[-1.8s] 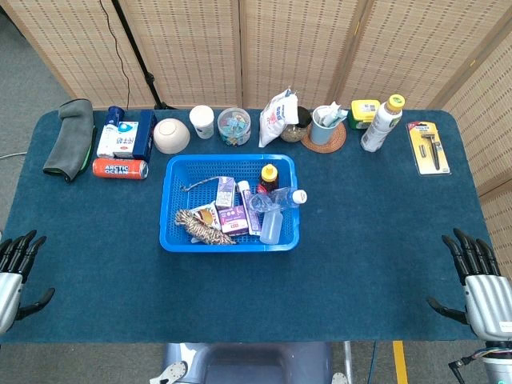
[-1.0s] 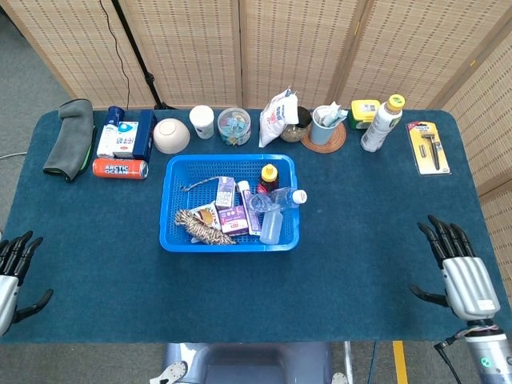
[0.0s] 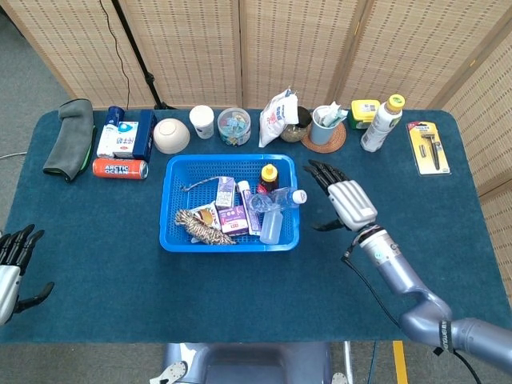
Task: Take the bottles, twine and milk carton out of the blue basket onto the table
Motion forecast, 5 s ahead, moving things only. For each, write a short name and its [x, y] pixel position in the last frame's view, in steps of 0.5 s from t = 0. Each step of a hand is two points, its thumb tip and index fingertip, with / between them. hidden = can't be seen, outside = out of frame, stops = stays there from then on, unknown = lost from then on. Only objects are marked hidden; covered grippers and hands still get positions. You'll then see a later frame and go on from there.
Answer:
clear water bottle: [276, 200] [276, 200] [276, 200] [277, 198] [296, 180] [336, 173] [346, 192] [338, 206] stops
right hand: [314, 228]/[304, 167] [303, 221]/[293, 172] [292, 215]/[285, 178] [288, 210]/[286, 185] [309, 197]/[309, 171] [348, 190]/[351, 166] [361, 210]/[359, 167] [346, 204]/[344, 144] [319, 181]/[320, 119] [288, 187]/[284, 127] [275, 191]/[271, 138]

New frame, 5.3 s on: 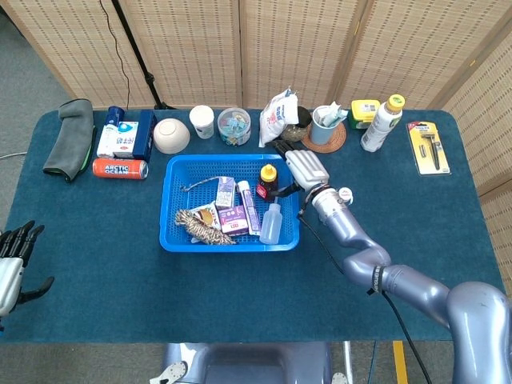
brown bottle with yellow cap: [267, 183] [267, 183] [267, 184] [271, 177] [294, 154] [347, 145] [382, 175] [392, 201] [375, 227] [362, 234] [362, 236]
left hand: [53, 278]/[44, 226] [52, 278]/[43, 226] [51, 277]/[42, 225] [51, 277]/[42, 225] [53, 278]/[44, 227] [56, 279]/[48, 228] [58, 280]/[50, 228] [59, 281]/[52, 229] [61, 282]/[55, 230] [64, 278]/[59, 226] [80, 262]/[81, 209]
right hand: [270, 193]/[268, 144] [267, 191]/[262, 158] [267, 189]/[264, 165] [270, 181]/[270, 157] [298, 161]/[295, 134] [351, 153]/[352, 125] [385, 185]/[388, 157] [396, 210]/[395, 182] [384, 235]/[381, 200] [386, 242]/[381, 181] [406, 250]/[408, 191]

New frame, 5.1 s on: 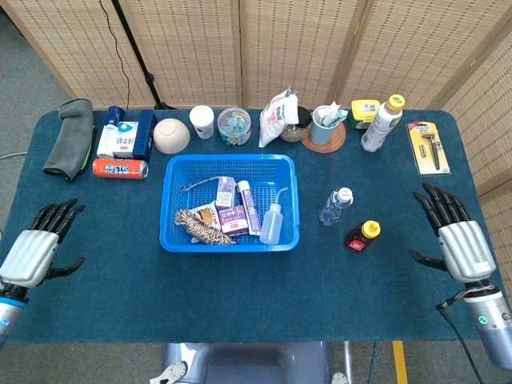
bundle of twine: [202, 227] [202, 227] [202, 227] [202, 227] [203, 227] [203, 228] [204, 229] [205, 224] [194, 204] [137, 168] [59, 126]
left hand: [83, 258]/[85, 206] [134, 240]/[151, 189] [171, 231]/[193, 183] [183, 232]/[205, 185] [188, 235]/[208, 190] [190, 238]/[209, 199] [191, 236]/[201, 217] [189, 229]/[199, 212] [177, 209]/[184, 190] [123, 179]/[125, 157] [59, 152]/[59, 126]
right hand: [410, 252]/[414, 193] [416, 274]/[422, 217] [428, 267]/[440, 209] [429, 266]/[440, 208] [427, 266]/[437, 209] [427, 265]/[437, 208] [427, 265]/[439, 207] [427, 265]/[439, 208] [426, 265]/[438, 208] [425, 266]/[435, 209] [422, 268]/[431, 210]

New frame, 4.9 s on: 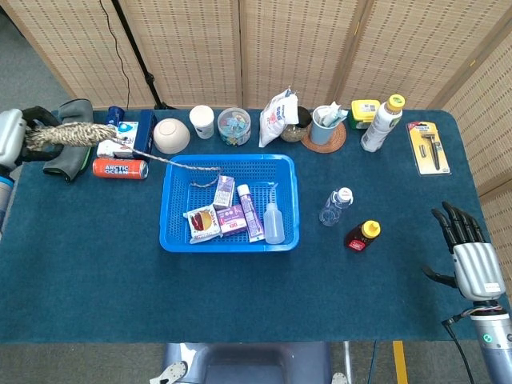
bundle of twine: [72, 135] [5, 90] [2, 78] [78, 146] [110, 193] stops
small lilac milk carton: [224, 192] [224, 192] [224, 192] [224, 192] [224, 192] [224, 192] [224, 192] [224, 192] [224, 192] [225, 192] [227, 182]
left hand: [59, 152]/[59, 126] outside outside [63, 159]/[64, 135] [88, 187]/[87, 132] [149, 192]/[168, 147] [193, 201]/[220, 167] [214, 206]/[239, 178] [227, 209]/[251, 185] [231, 208]/[255, 192] [223, 196]/[251, 187]
right hand: [423, 268]/[432, 210] [419, 268]/[427, 211] [418, 270]/[425, 212] [418, 270]/[424, 213] [418, 269]/[426, 211] [422, 268]/[430, 210] [425, 266]/[435, 208] [427, 264]/[439, 207] [430, 262]/[443, 205] stops

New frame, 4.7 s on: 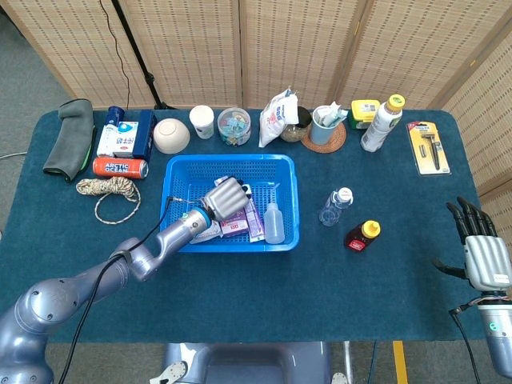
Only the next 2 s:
small lilac milk carton: [226, 191] [228, 175] [185, 161] [133, 188] [136, 206]
left hand: [225, 206]/[250, 196] [222, 190]/[251, 182] [171, 174]/[197, 152] [124, 202]/[143, 176] [128, 216]/[151, 177]
right hand: [434, 261]/[447, 203] [432, 261]/[445, 204] [427, 265]/[440, 206] [422, 268]/[430, 209] [421, 268]/[430, 210]

